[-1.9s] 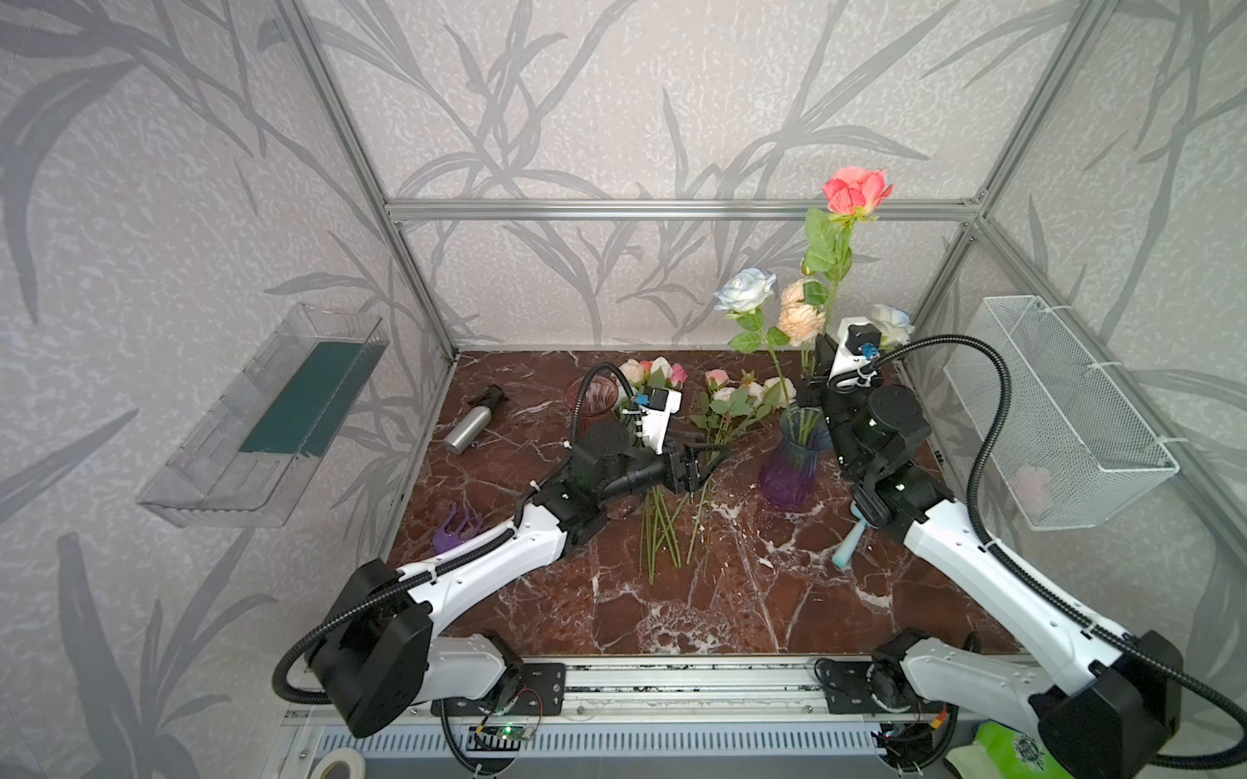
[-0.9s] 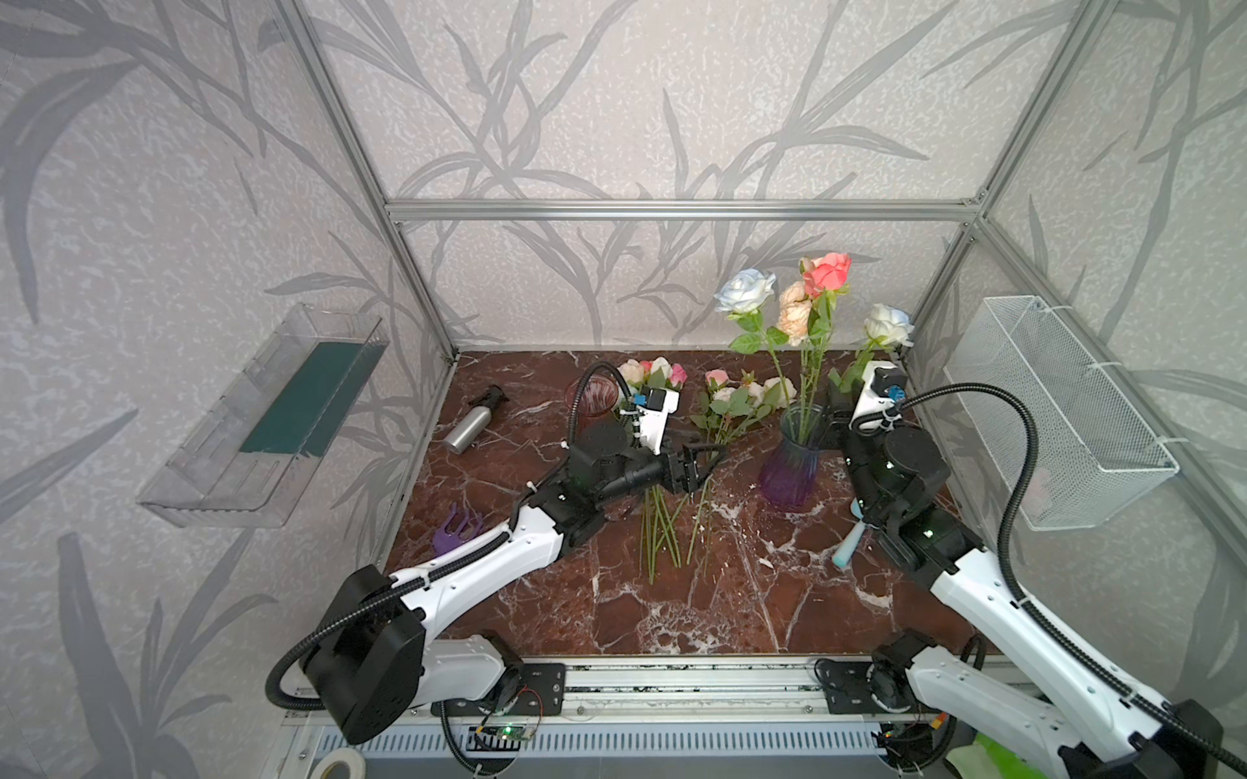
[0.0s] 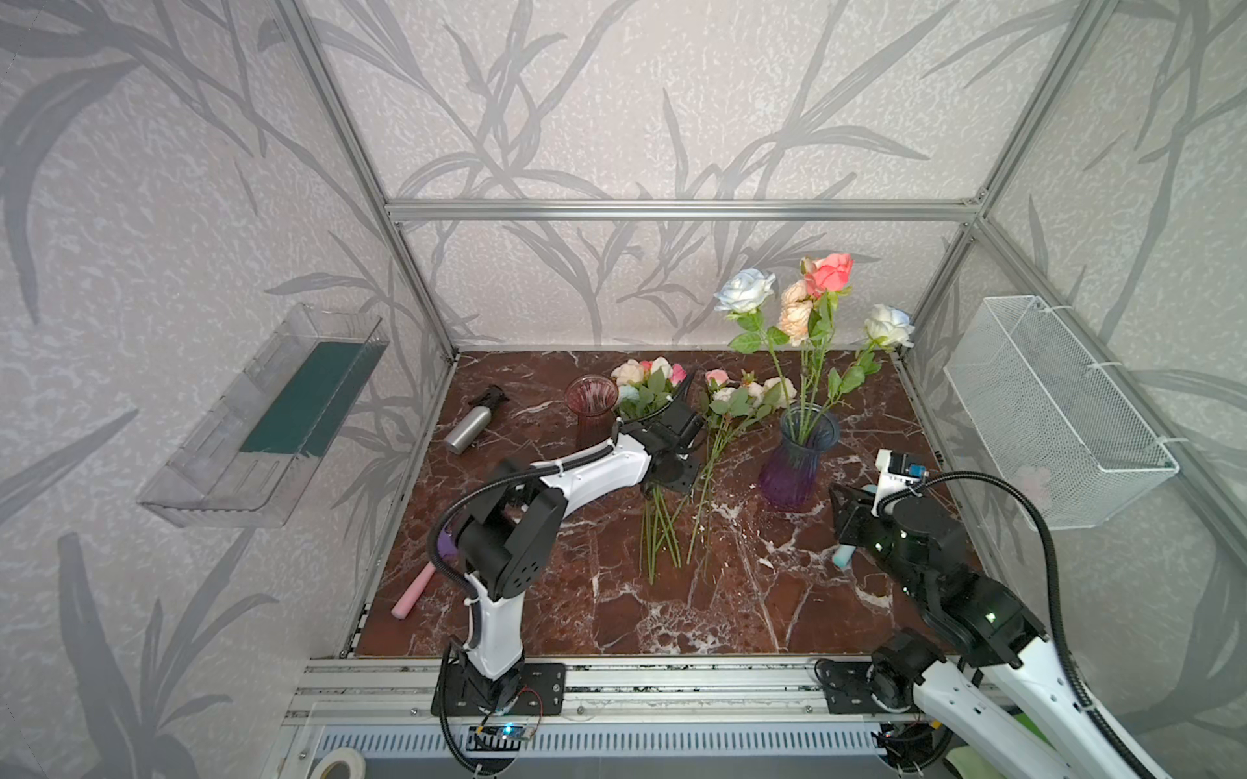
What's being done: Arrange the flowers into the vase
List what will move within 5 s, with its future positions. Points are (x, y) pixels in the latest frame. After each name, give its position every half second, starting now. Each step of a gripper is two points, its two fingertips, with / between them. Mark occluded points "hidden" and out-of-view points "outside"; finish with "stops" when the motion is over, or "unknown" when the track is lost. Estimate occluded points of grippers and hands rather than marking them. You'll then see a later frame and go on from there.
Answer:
large cream rose: (736, 440) (736, 440) (717, 429) (684, 382) (692, 352) (734, 349) (758, 349) (760, 349) (877, 253) (859, 300) (841, 347)
robot's left gripper: (673, 472)/(691, 479) (688, 485)/(697, 490) (701, 471)/(702, 471) (684, 446)/(685, 446) (646, 416)/(647, 416) (703, 464)/(704, 465) (720, 480)/(721, 481) (715, 475)/(725, 483) (639, 452)/(690, 480) (619, 453)/(673, 476) (624, 453)/(676, 475)
robot's right gripper: (830, 486)/(841, 488) (828, 501)/(839, 503) (832, 500)/(844, 502) (837, 497)/(850, 499) (804, 476)/(828, 471) (731, 449)/(750, 432) (720, 430)/(731, 421) (718, 423)/(719, 422) (800, 328)/(802, 327) (848, 317)/(850, 317) (828, 374)/(842, 374)

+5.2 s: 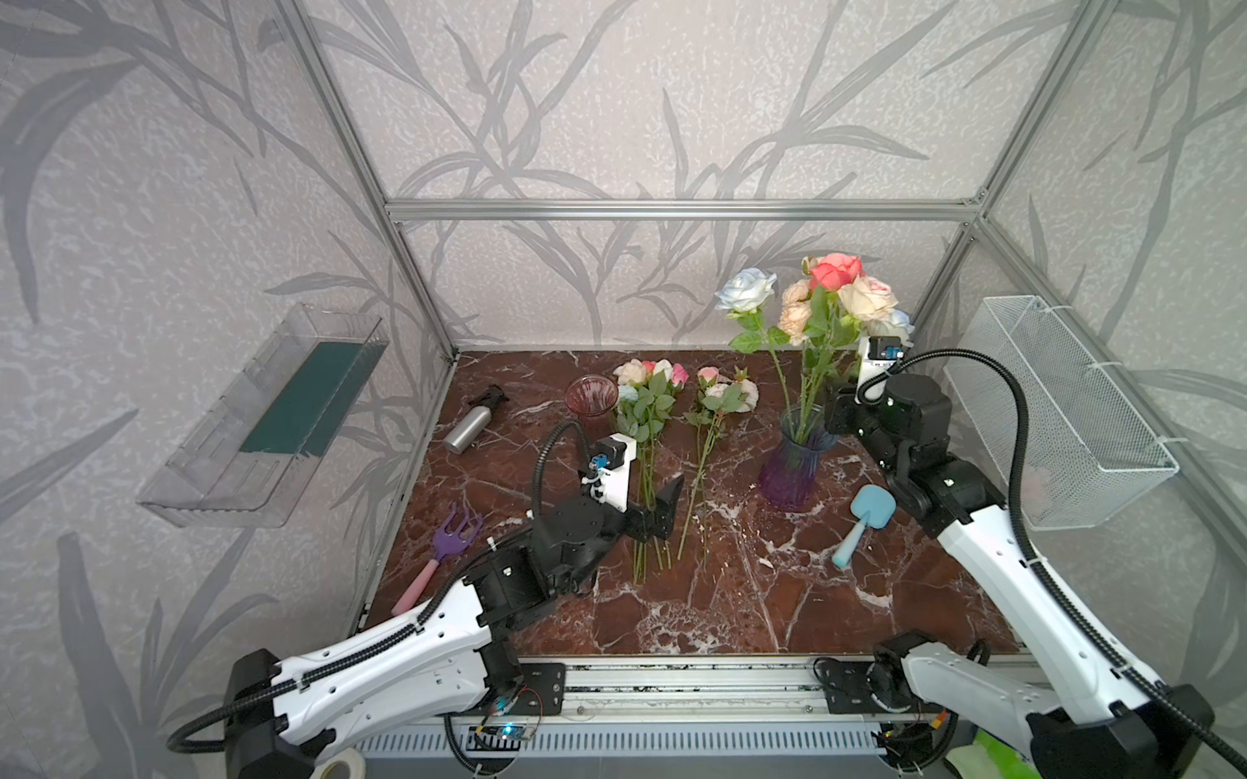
robot's left gripper: (631, 456)/(682, 478) (651, 454)/(700, 475) (653, 442)/(696, 451) (669, 426)/(698, 431) (666, 425)/(692, 430) (667, 427)/(694, 434) (671, 423)/(699, 430) (676, 447)/(696, 453) (678, 454)/(692, 459) (700, 469)/(708, 471) (703, 466)/(703, 466)
robot's right gripper: (827, 379)/(848, 379) (853, 394)/(880, 396) (866, 417)/(895, 420) (846, 436)/(871, 441) (848, 446)/(873, 450) (847, 448)/(873, 452) (840, 451)/(865, 454) stops

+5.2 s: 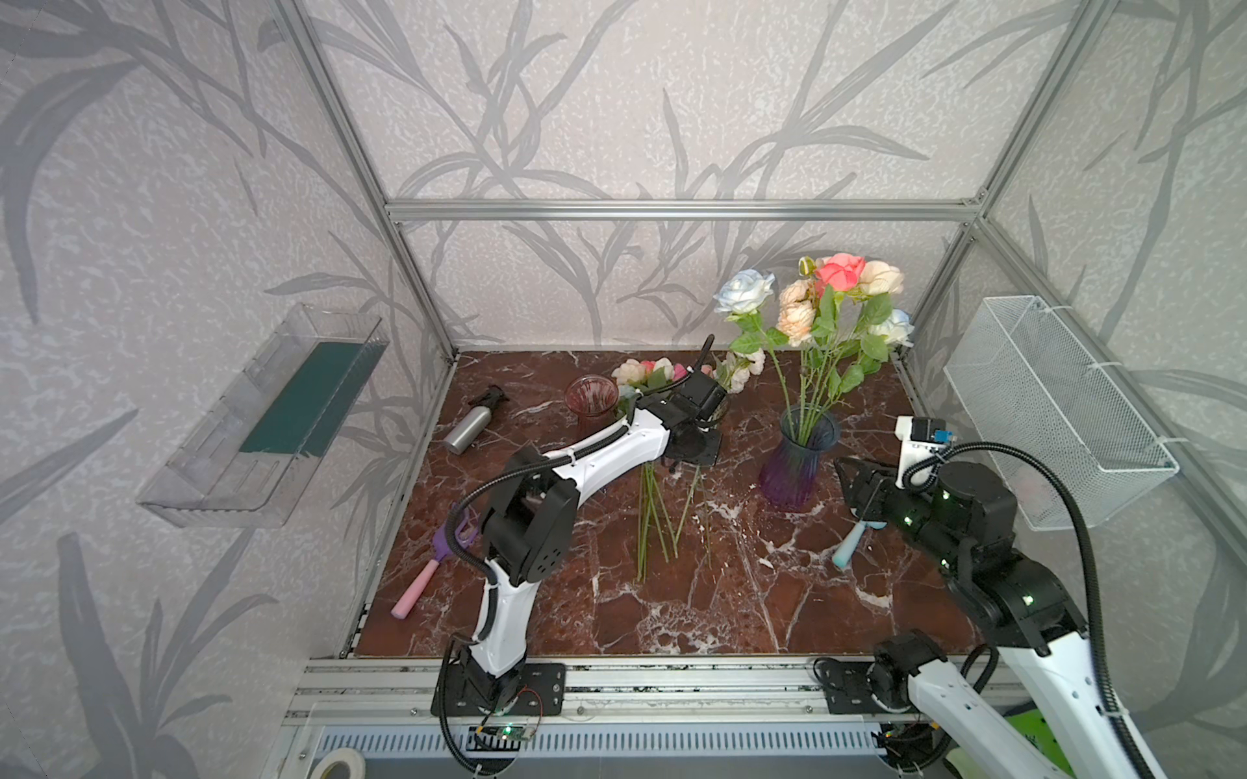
pale peony stem with bud: (715, 419) (703, 421) (704, 453) (709, 471) (699, 460) (684, 427) (663, 385) (719, 316) (833, 276) (854, 333) (861, 366)
robot's left gripper: (706, 452)/(706, 452) (694, 441)/(694, 441) (674, 465)/(688, 465) (684, 481)/(703, 487) (687, 490)/(688, 491) (671, 474)/(672, 475) (654, 460)/(655, 460) (724, 374)/(725, 375) (842, 326)/(843, 327) (829, 379)/(831, 380) (804, 390)/(826, 407)
robot's right gripper: (835, 458)/(859, 461) (834, 459)/(857, 462) (825, 458)/(847, 461) (821, 459)/(843, 462) (825, 461)/(848, 464) (833, 456)/(856, 458) (833, 457)/(856, 459) (844, 450)/(869, 454) (866, 444)/(893, 451) (863, 448)/(890, 455) (856, 452)/(883, 459)

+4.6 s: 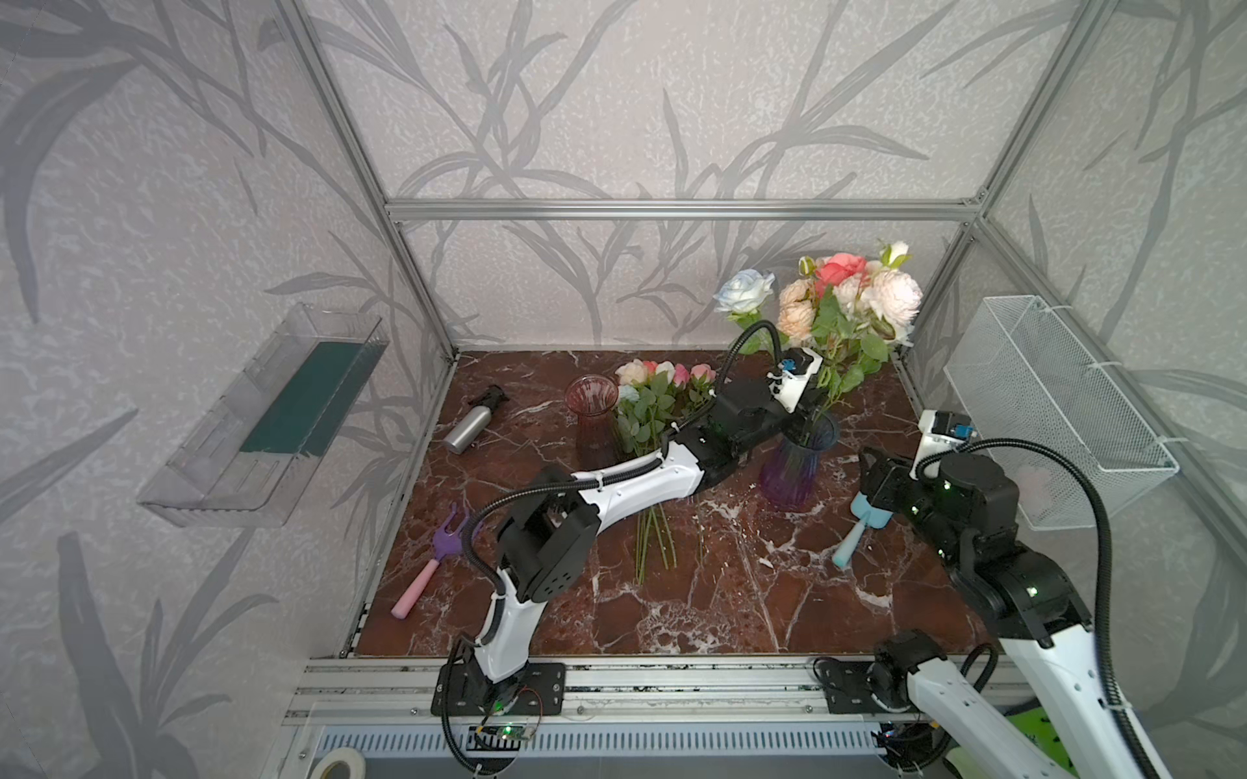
coral red rose: (822, 349) (820, 351) (820, 351) (820, 351) (820, 351) (825, 337) (823, 312) (820, 294) stops
large cream rose: (842, 351) (838, 351) (838, 351) (838, 351) (838, 351) (845, 338) (845, 315) (840, 298) stops
pale peony stem with bud: (857, 341) (861, 370) (859, 372) (859, 372) (859, 370) (862, 358) (860, 334) (857, 315) stops
purple-blue glass vase: (795, 462) (795, 462) (795, 462) (795, 462) (795, 462) (793, 443) (790, 410) (787, 388) stops
robot's left gripper: (824, 385)/(830, 391) (803, 387)/(824, 405) (719, 427)/(743, 445) (611, 484)/(642, 489) (602, 479)/(633, 481) (599, 476)/(630, 478) (593, 469)/(625, 470) (548, 418)/(581, 411) (534, 375)/(558, 361) (549, 385)/(572, 376) (562, 397)/(580, 391)
robot's right gripper: (861, 448)/(889, 456) (853, 454)/(880, 460) (798, 508)/(818, 515) (780, 501)/(797, 513) (782, 505)/(797, 518) (773, 484)/(788, 496) (770, 446)/(785, 457) (770, 426)/(785, 436) (782, 439)/(801, 450) (780, 442)/(803, 450) (771, 451)/(795, 456)

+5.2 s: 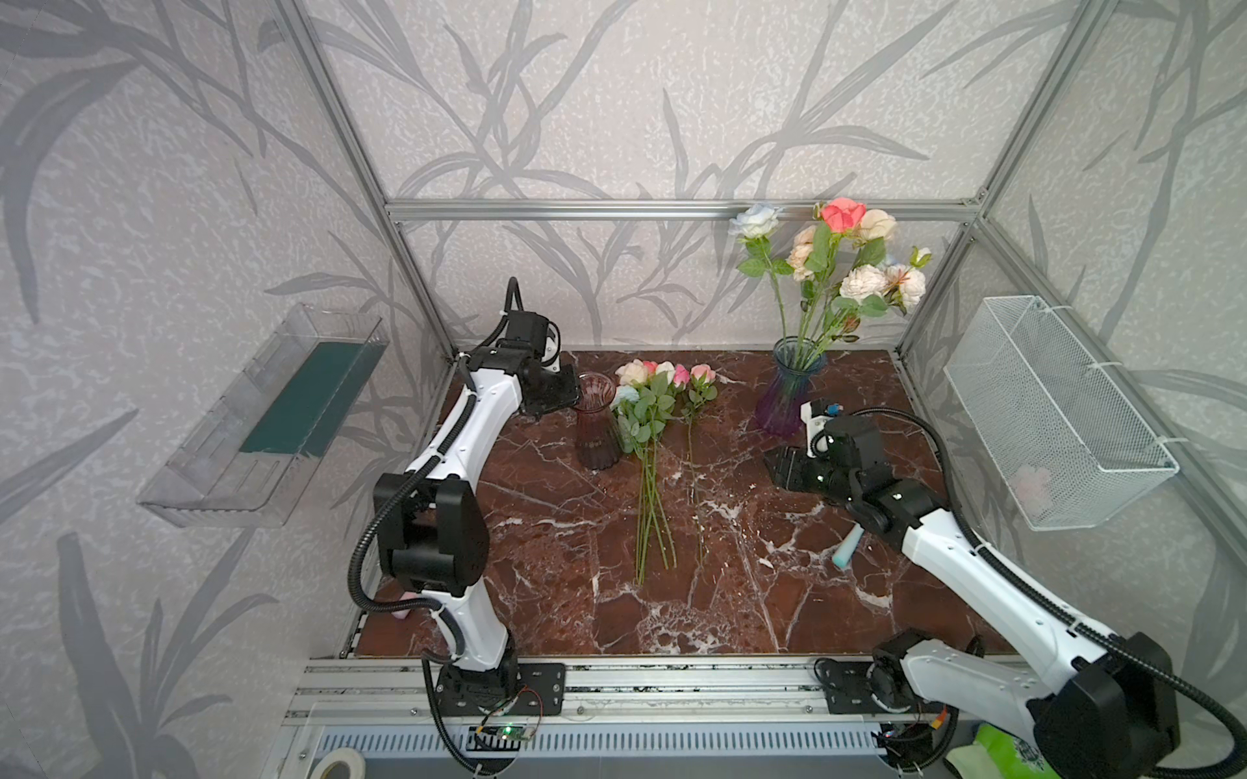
dark red glass vase: (596, 421) (593, 448) (590, 475) (588, 491) stops
light pink rose: (696, 411) (696, 411) (696, 411) (695, 411) (694, 411) (696, 399) (703, 338) (634, 247) (562, 319) (502, 449) (500, 457)
robot's left gripper: (568, 398)/(581, 395) (575, 400)/(577, 400) (566, 456)/(569, 455) (569, 470)/(577, 467) (545, 456)/(576, 445) (505, 451)/(551, 439) (494, 425)/(539, 410) (489, 407)/(521, 382) (491, 404)/(516, 378) (484, 408)/(509, 382) (486, 413)/(511, 387)
robot's right gripper: (764, 456)/(788, 459) (752, 454)/(777, 456) (693, 452)/(717, 448) (682, 466)/(702, 461) (692, 461)/(694, 460) (699, 451)/(700, 450) (701, 412)/(702, 411) (605, 329)/(607, 328) (561, 386)/(562, 385) (551, 457)/(562, 448) (565, 437)/(583, 423)

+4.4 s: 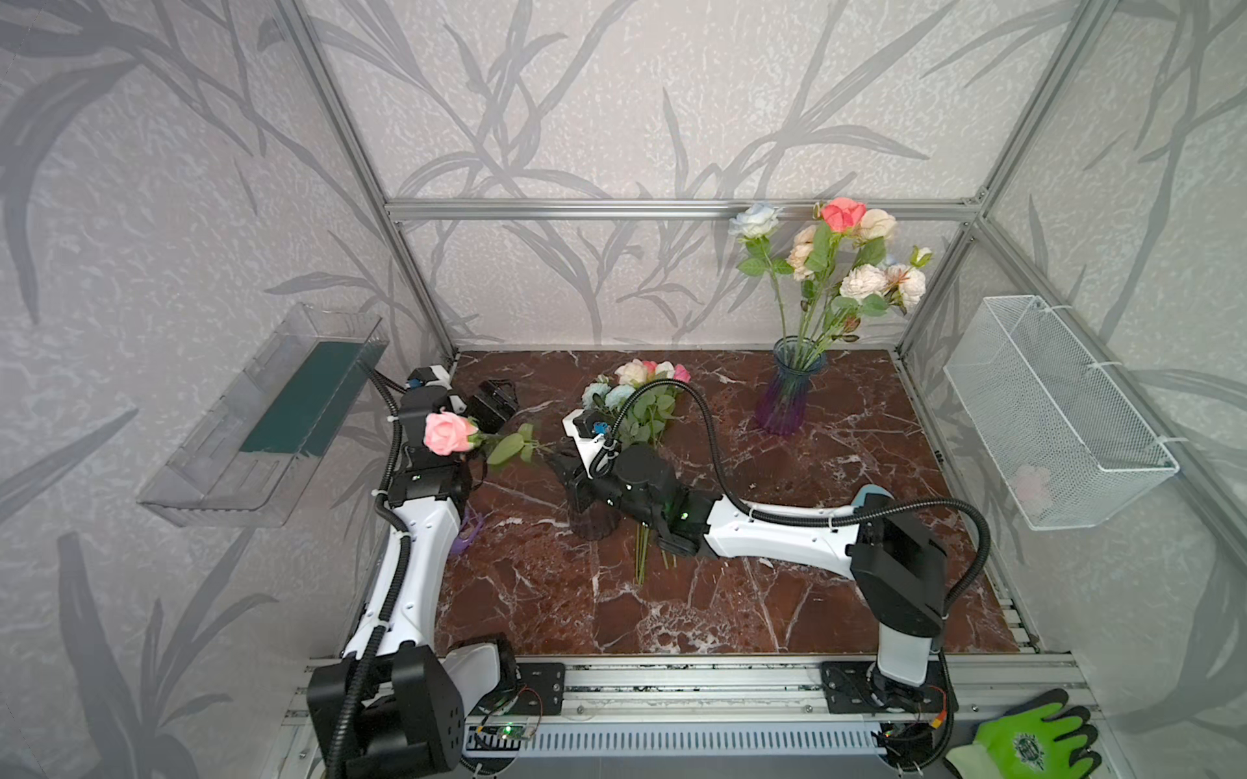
light pink rose: (503, 448) (501, 456) (499, 464) (503, 471) (507, 485) (498, 484) stops
small cream-pink rose: (647, 432) (647, 432) (647, 432) (647, 432) (647, 432) (649, 432) (655, 431) (677, 404) (665, 314) (632, 252) (561, 347)
robot's left gripper: (485, 408)/(509, 382) (485, 410)/(510, 385) (480, 422)/(506, 395) (468, 438)/(495, 408) (464, 503)/(493, 471) (484, 542)/(508, 509) (518, 545)/(535, 519) (547, 546)/(565, 525) (550, 541)/(567, 520) (547, 537)/(565, 516) (547, 530)/(566, 509)
robot's right gripper: (546, 455)/(556, 447) (559, 442)/(576, 429) (644, 404)/(657, 400) (653, 464)/(663, 464) (660, 462)/(668, 463) (647, 451)/(656, 453) (657, 457)/(658, 457) (680, 429)/(680, 429) (675, 367)/(676, 366) (622, 312)/(623, 312) (579, 412)/(580, 412)

